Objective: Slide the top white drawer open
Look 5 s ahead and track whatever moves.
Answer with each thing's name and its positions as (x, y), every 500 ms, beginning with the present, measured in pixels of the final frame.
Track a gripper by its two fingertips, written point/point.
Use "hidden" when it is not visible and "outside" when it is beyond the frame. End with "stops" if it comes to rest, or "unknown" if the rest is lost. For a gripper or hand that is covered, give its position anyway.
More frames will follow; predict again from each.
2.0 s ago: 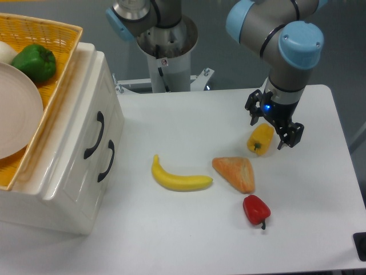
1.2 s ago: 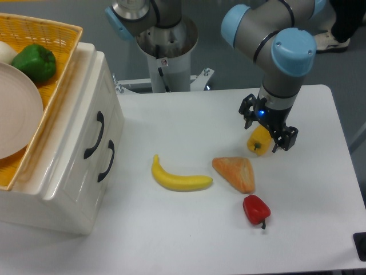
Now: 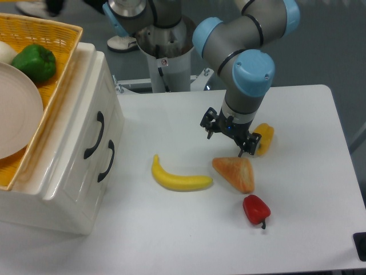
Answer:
gripper: (237, 154)/(209, 137) (235, 152)/(204, 138) (206, 154)/(174, 145) (180, 155)/(147, 148) (159, 153)/(127, 146) (145, 151)/(112, 142) (136, 144)/(102, 134) (132, 142)/(98, 132) (131, 143)/(98, 133) (128, 144)/(95, 133) (128, 144)/(95, 134)

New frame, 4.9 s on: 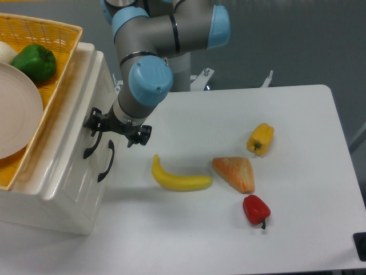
top white drawer: (80, 129) (80, 129) (80, 129) (80, 129) (80, 129) (80, 129) (82, 130) (85, 130) (88, 132) (92, 133) (96, 134)
gripper: (128, 144)/(95, 133) (132, 144)/(99, 135) (132, 145)/(99, 135) (131, 145)/(98, 135) (131, 146)/(98, 136) (132, 146)/(100, 136) (136, 146)/(103, 137) (139, 146)/(107, 137) (146, 148)/(114, 137) (154, 150)/(122, 140) (163, 151)/(130, 141)

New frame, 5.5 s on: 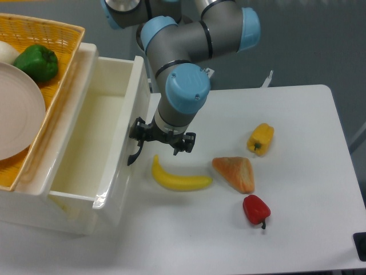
top white drawer: (100, 136) (104, 137) (108, 138) (110, 140) (113, 141) (115, 142) (117, 144) (116, 144) stops
gripper: (174, 151)/(142, 143) (182, 153)/(149, 145) (189, 154)/(156, 148) (195, 155)/(162, 149) (199, 158)/(166, 152) (205, 159)/(172, 154) (207, 160)/(175, 156) (205, 162)/(172, 157) (200, 163)/(168, 157) stops

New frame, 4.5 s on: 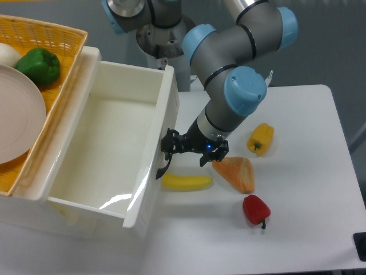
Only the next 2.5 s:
gripper: (200, 163)/(168, 157) (198, 163)/(167, 158) (194, 163)/(163, 157) (194, 164)/(162, 156) (196, 164)/(164, 156) (210, 164)/(178, 154)

